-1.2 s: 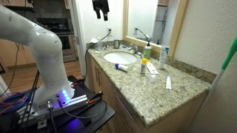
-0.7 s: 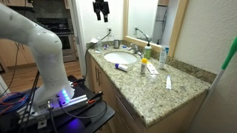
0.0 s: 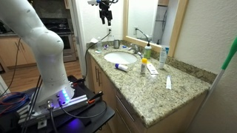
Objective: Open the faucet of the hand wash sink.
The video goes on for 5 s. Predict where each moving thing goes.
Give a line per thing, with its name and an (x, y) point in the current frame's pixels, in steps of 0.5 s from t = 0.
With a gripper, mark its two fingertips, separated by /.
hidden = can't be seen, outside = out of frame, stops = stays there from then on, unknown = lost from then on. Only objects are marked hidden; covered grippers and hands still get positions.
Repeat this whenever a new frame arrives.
gripper: (110, 25)/(104, 24) (114, 29)/(108, 28) (121, 31)/(117, 29) (124, 31)/(120, 30) (132, 34)/(129, 32) (132, 33)/(129, 31) (133, 39)/(129, 37) (135, 43)/(131, 41) (135, 44)/(131, 43) (135, 46)/(131, 45) (133, 46)/(132, 45)

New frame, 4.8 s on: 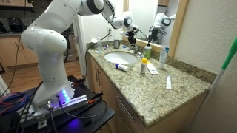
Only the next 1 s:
gripper: (134, 47)/(132, 46) (133, 45)/(132, 45) (136, 41)/(135, 40)

